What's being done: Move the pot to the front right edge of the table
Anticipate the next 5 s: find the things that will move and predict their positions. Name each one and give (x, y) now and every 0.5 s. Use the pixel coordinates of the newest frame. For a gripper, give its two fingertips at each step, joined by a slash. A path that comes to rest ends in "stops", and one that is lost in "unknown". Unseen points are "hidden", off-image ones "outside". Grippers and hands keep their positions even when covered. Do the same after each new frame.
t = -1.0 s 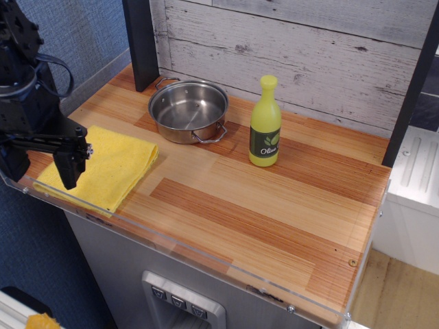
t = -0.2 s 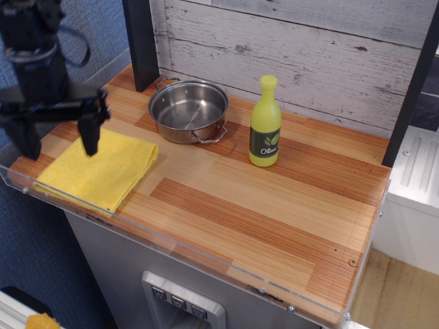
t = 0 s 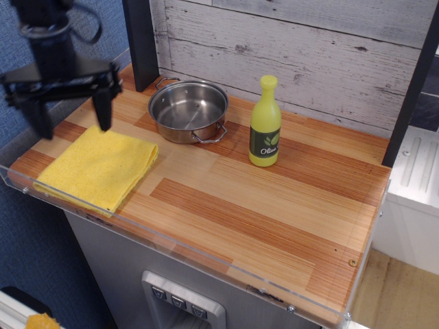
steel pot: (188, 112) (188, 112) (188, 112) (188, 112) (187, 112) (186, 111) (171, 100) (155, 94) (154, 123) (203, 157) (245, 196)
black robot gripper: (48, 138)/(105, 130) (87, 123)/(135, 108) (121, 117)/(163, 99) (131, 136)/(170, 123) (138, 132)/(166, 123) (145, 125)/(159, 118) (131, 114)/(141, 108) (113, 113)/(124, 106) (107, 151)/(120, 140) (158, 188)/(171, 176) (200, 226)/(214, 214)

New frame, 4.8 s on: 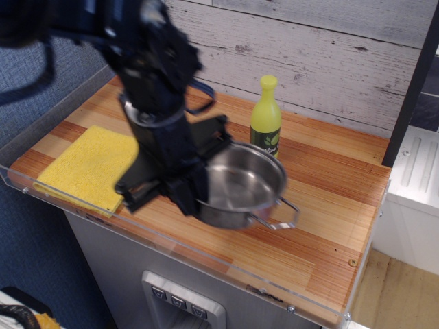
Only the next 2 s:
steel pot: (236, 185) (258, 214) (262, 223) (260, 225) (259, 225)
black robot gripper: (190, 215)/(204, 202) (216, 242)/(229, 231) (218, 254)/(232, 244) (199, 252)/(234, 235) (163, 221)/(221, 200)

